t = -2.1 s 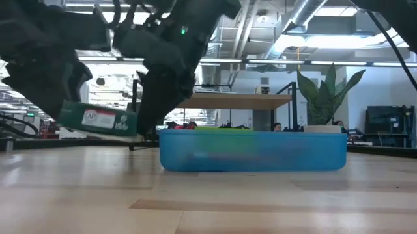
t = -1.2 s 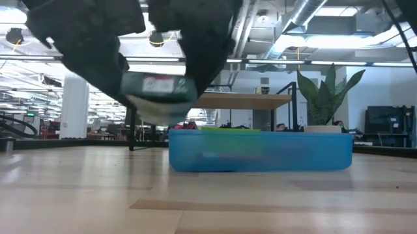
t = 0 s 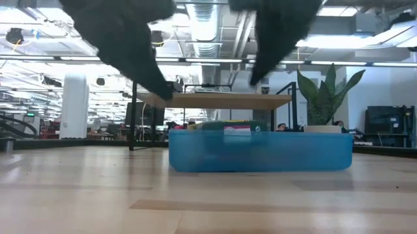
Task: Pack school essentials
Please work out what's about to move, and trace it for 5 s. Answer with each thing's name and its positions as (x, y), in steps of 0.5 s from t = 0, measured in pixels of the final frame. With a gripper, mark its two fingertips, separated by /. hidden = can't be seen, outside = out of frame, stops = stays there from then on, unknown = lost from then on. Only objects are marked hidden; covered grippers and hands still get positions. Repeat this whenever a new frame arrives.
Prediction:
green and yellow crayon box: (230, 135) (230, 135) (230, 135) (220, 135) (197, 135) (173, 134) (173, 134) (173, 134) (169, 134) (168, 133) (204, 135)
translucent blue pencil case: (260, 151) (260, 151) (260, 151) (248, 151) (228, 152) (213, 153) (213, 153) (213, 153) (208, 153) (205, 152) (226, 148)
robot's left gripper: (170, 99)/(170, 98) (169, 55)/(167, 45) (167, 85)/(168, 78) (165, 89)/(166, 83) (152, 105)/(154, 101) (136, 128)/(139, 126) (141, 152)/(141, 152) (156, 155)/(156, 155) (159, 154)/(159, 154) (163, 142)/(163, 142) (165, 134)/(165, 134)
robot's right gripper: (254, 91)/(254, 91) (277, 37)/(277, 38) (291, 114)/(291, 114) (299, 155)/(300, 155) (290, 140)/(290, 141) (293, 153)/(293, 154) (285, 153)/(286, 153) (282, 152)/(283, 152) (271, 142)/(271, 142) (269, 140)/(270, 141) (255, 125)/(256, 126)

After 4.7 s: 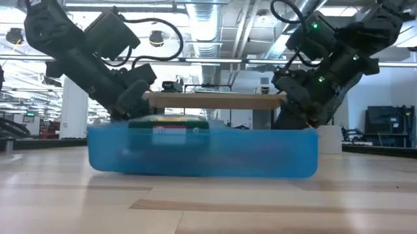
green and yellow crayon box: (169, 133) (227, 137) (213, 138) (198, 139) (190, 140) (191, 140) (191, 140) (192, 140) (192, 140) (192, 140) (196, 137)
translucent blue pencil case: (203, 151) (241, 147) (241, 144) (240, 142) (241, 138) (243, 132) (244, 122) (244, 126) (245, 134) (245, 133) (240, 147)
robot's left gripper: (164, 137)/(164, 137) (164, 135)/(164, 135) (164, 134)/(164, 134) (168, 127)/(168, 127) (171, 104)/(171, 104) (171, 96)/(171, 96) (169, 87)/(169, 87) (168, 83)/(168, 83) (164, 29)/(164, 29) (154, 72)/(154, 72) (151, 116)/(151, 116)
robot's right gripper: (266, 137)/(266, 137) (254, 124)/(255, 124) (257, 118)/(257, 118) (264, 73)/(264, 74) (282, 81)/(282, 82) (290, 56)/(290, 56) (273, 80)/(273, 80) (272, 73)/(272, 74) (287, 100)/(286, 101) (311, 77)/(309, 79) (314, 124)/(313, 126)

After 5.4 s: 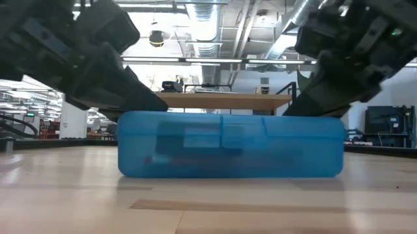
green and yellow crayon box: (200, 137) (210, 138) (214, 139) stops
robot's left gripper: (166, 125)/(166, 125) (174, 118)/(174, 118) outside outside outside (98, 15)/(98, 15) (88, 40)/(88, 40) stops
robot's right gripper: (286, 130)/(286, 131) (270, 120)/(270, 120) (278, 31)/(277, 32) outside outside (357, 24)/(356, 25) (350, 56)/(350, 57) (350, 58)/(349, 59) (346, 60)/(345, 61) stops

